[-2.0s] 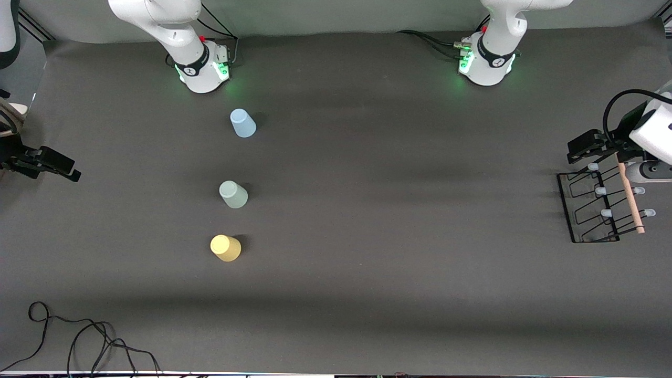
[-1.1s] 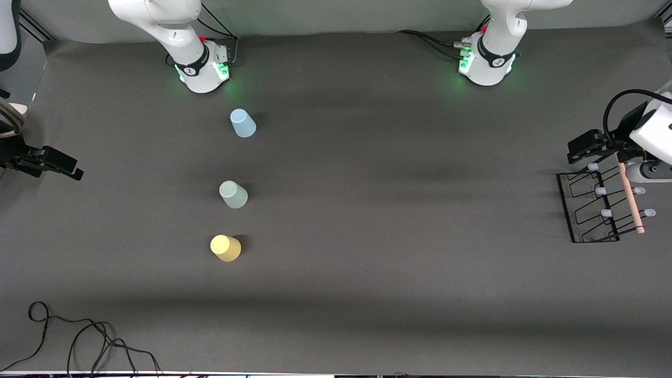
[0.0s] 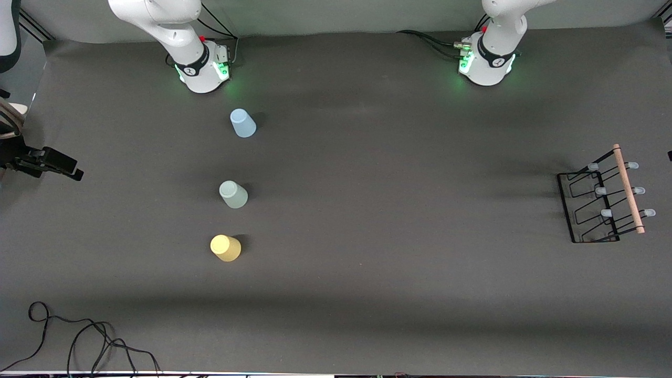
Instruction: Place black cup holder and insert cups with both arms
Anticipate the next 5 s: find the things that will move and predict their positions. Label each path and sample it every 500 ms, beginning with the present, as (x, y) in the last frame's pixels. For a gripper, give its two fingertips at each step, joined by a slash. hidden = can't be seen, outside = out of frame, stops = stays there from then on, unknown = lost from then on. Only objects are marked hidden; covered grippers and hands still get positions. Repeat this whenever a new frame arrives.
black wire cup holder with wooden handle: (605, 200) (605, 200) (605, 200) (605, 200) (605, 200) (628, 204) (624, 212) (519, 209) (411, 207) (353, 203) (344, 202)
robot's left gripper: outside (647, 172)/outside (617, 178)/(651, 177) (610, 181)/(636, 181) (621, 183)/(627, 183) (651, 184)/(657, 184) (640, 189)/(647, 189) (500, 190)/(507, 189) (387, 177)/(393, 176) (343, 179)/(348, 179) (333, 179)/(339, 178)

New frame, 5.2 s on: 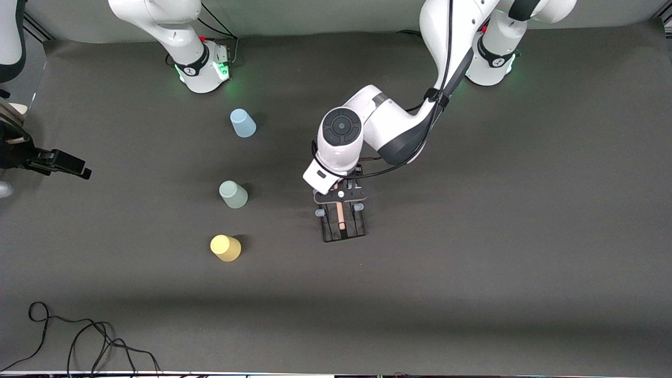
pale green cup: (233, 194) (233, 194) (233, 194) (233, 194) (233, 194) (233, 194) (233, 195) (235, 197) (264, 184) (294, 171) (311, 169)
robot's left gripper: (332, 181)/(337, 181) (330, 181)/(335, 181) (324, 187)/(346, 185) (396, 162)/(437, 159) (521, 151)/(565, 150) (562, 148)/(607, 145) (566, 152)/(610, 150) (566, 153)/(611, 152) (565, 153)/(610, 152) (568, 153)/(613, 152) (571, 154)/(616, 152)
robot's right gripper: (52, 172)/(88, 176) (110, 181)/(142, 188) (180, 192)/(207, 200) (204, 195)/(229, 202) (213, 194)/(238, 201) (214, 188)/(238, 195) (219, 190)/(237, 195) (221, 192)/(239, 197) (256, 172)/(275, 180) (292, 153)/(310, 162) (301, 158)/(319, 167)

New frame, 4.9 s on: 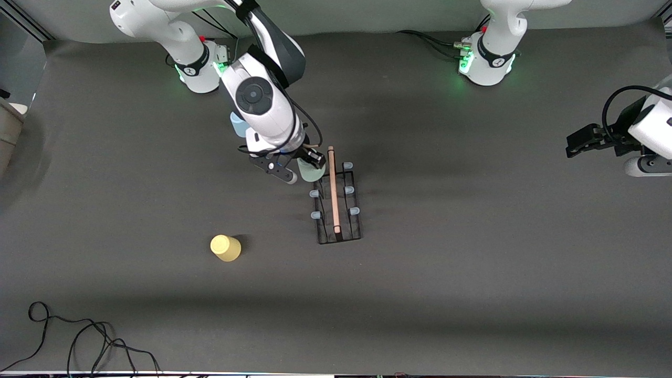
yellow cup: (225, 248) (225, 248) (225, 248) (225, 248) (225, 248) (224, 247) (227, 237) (270, 220) (294, 219) (316, 220) (316, 219)
robot's right gripper: (299, 157)/(317, 166) (296, 159)/(321, 172) (250, 186)/(278, 198) (197, 221)/(225, 230) (206, 238)/(232, 246) (212, 243)/(230, 248) (210, 232)/(229, 238) (256, 211)/(274, 223) (292, 207)/(309, 221) (308, 210)/(324, 223) (299, 212)/(321, 231)

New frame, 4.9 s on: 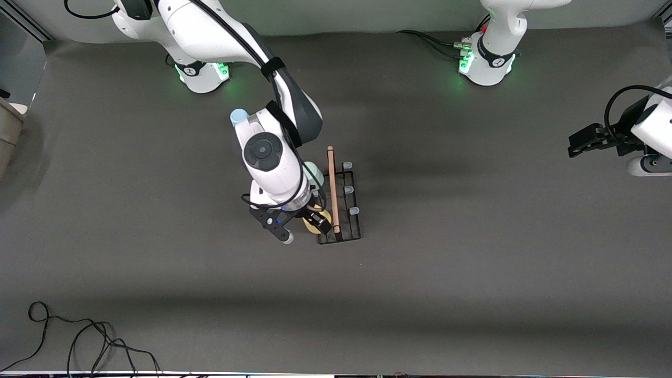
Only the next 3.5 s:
robot's right gripper: (301, 211)/(323, 230) (250, 211)/(276, 229) (141, 187)/(172, 199) (48, 163)/(84, 170) (60, 172)/(99, 177) (58, 177)/(96, 182) (54, 169)/(91, 173) (40, 161)/(78, 165)

